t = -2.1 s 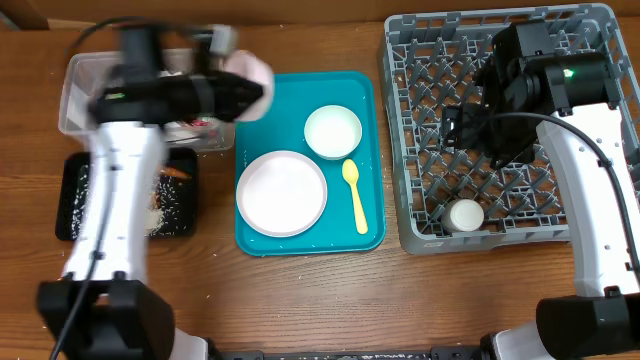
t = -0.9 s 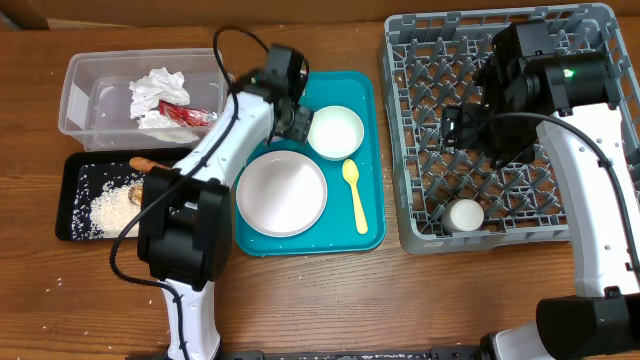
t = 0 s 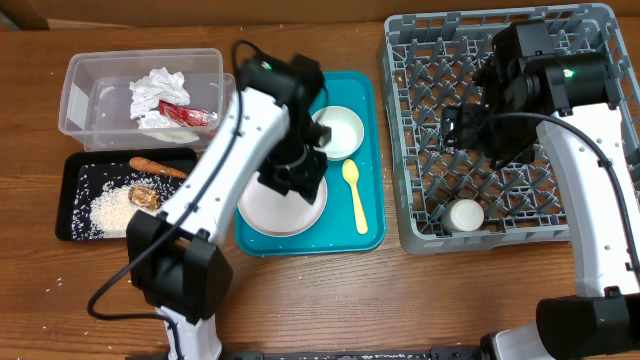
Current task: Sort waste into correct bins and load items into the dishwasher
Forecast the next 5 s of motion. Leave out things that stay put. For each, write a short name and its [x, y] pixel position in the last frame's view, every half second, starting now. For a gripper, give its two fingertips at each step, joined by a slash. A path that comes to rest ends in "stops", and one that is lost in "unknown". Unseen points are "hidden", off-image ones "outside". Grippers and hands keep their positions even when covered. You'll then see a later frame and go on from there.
pink plate: [281, 193] [281, 193] [281, 193] [281, 193] [281, 193] [286, 195] [315, 129] [404, 82] [478, 53] [502, 55] [499, 58]
robot's left gripper: [288, 195]/[313, 202] [253, 205]/[290, 207] [169, 203]/[219, 186] [136, 196]/[187, 175] stops
robot's right gripper: [439, 147]/[491, 149] [398, 137]/[446, 137] [320, 169]/[355, 165] [320, 186]/[344, 186] [319, 195]/[330, 195] [332, 202]/[332, 202] [382, 131]/[382, 131] [518, 54]/[518, 54] [558, 72]/[558, 72] [522, 81]/[544, 88] [468, 71]/[517, 83]

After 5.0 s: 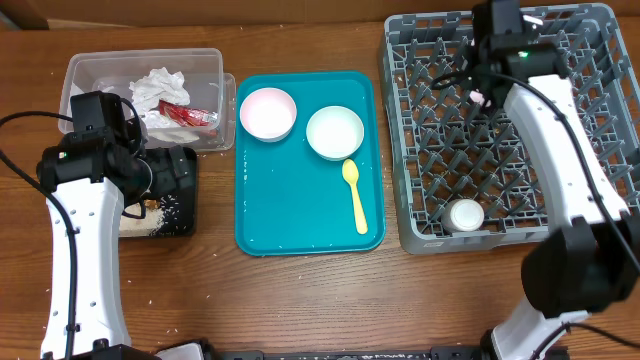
white bowl: [335, 132] [335, 132] [335, 132] [335, 132] [335, 134] [337, 133] [338, 133] [337, 133] [335, 129] [392, 20] [439, 36]
robot's right gripper: [468, 71]/[517, 83] [310, 97]/[351, 96] [337, 145]/[373, 146] [349, 144]/[368, 148] [361, 149]/[364, 150] [378, 69]/[378, 69] [360, 122]/[380, 123] [358, 148]/[365, 149] [366, 132]/[366, 132] [457, 18]/[457, 18] [481, 41]/[481, 41]

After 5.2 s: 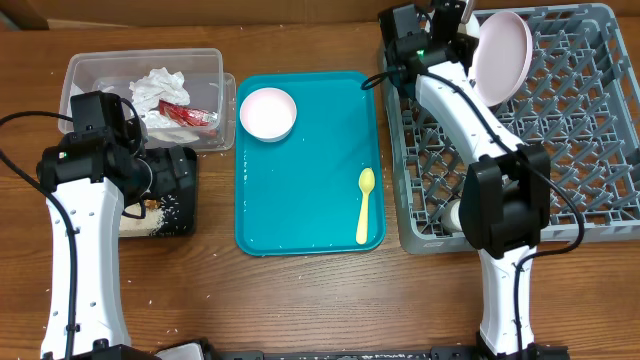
pink bowl: [268, 114] [268, 114] [268, 114] [268, 114] [268, 114] [268, 114] [268, 114] [264, 106] [266, 99] stops
white bowl: [458, 42] [452, 39] [447, 38] [446, 37] [434, 48] [415, 66] hidden [411, 80] stops
robot's right gripper: [476, 46]/[476, 46] [467, 48]/[467, 48] [466, 46]/[466, 46] [468, 46]/[468, 46] [450, 55]/[451, 55] [417, 76]/[446, 70] [325, 84]/[360, 77] [280, 144]/[299, 142] [290, 140]/[308, 140] [291, 93]/[312, 95] [301, 98]/[315, 100]

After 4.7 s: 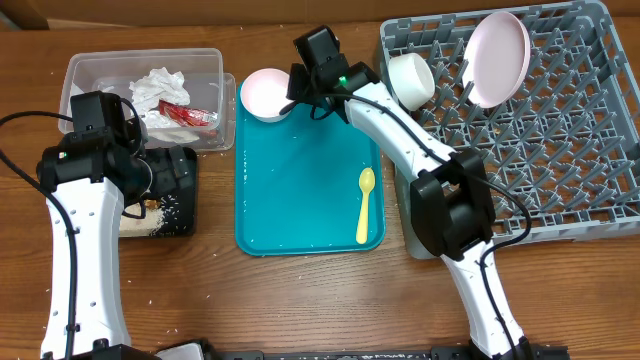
pink bowl: [268, 96] [270, 96] [283, 108] [363, 83] [436, 101] [470, 116] [450, 93] [460, 99] [449, 103] [439, 107] [430, 110]
robot's right gripper: [296, 87]/[314, 90] [299, 98]/[313, 100] [314, 116]/[314, 116] [404, 80]/[404, 80] [490, 113]/[490, 114] [489, 138]/[489, 138] [473, 118]/[473, 118] [483, 123]/[483, 123] [481, 129]/[481, 129] [472, 135]/[474, 137] [459, 150]/[469, 155]

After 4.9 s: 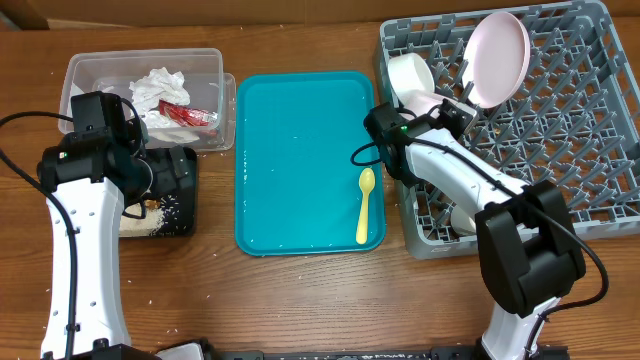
pink bowl: [430, 110] [430, 110] [429, 110] [429, 110] [431, 111] [428, 120] [425, 128] stops
robot's right gripper: [459, 150]/[469, 155] [459, 151]/[469, 155] [448, 95]/[470, 105] [425, 92]/[450, 100] [454, 96]/[477, 105] [451, 107]/[468, 113] [447, 117]/[463, 123] [448, 115]/[464, 120] [363, 146]/[383, 144] [351, 200]/[372, 198] [363, 200]/[383, 201]

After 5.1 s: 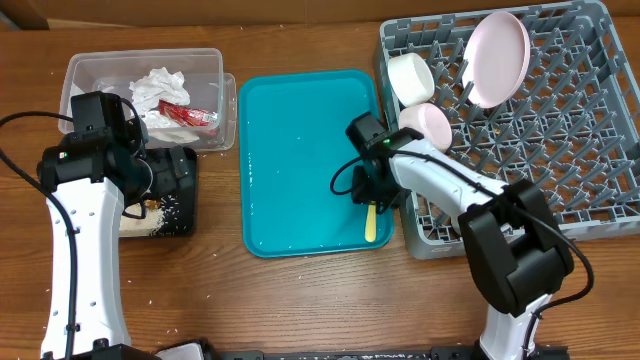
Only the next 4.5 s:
yellow spoon: [372, 204] [364, 208] [418, 146] [440, 162] [458, 174] stops
robot's right gripper: [364, 200]/[381, 201] [365, 206]/[366, 206] [429, 123]/[430, 123] [486, 146]/[495, 162] [469, 115]/[517, 148] [511, 173]/[579, 196] [495, 137]/[560, 146] [471, 185]/[521, 187] [471, 197]/[517, 200] [471, 197]/[517, 200]

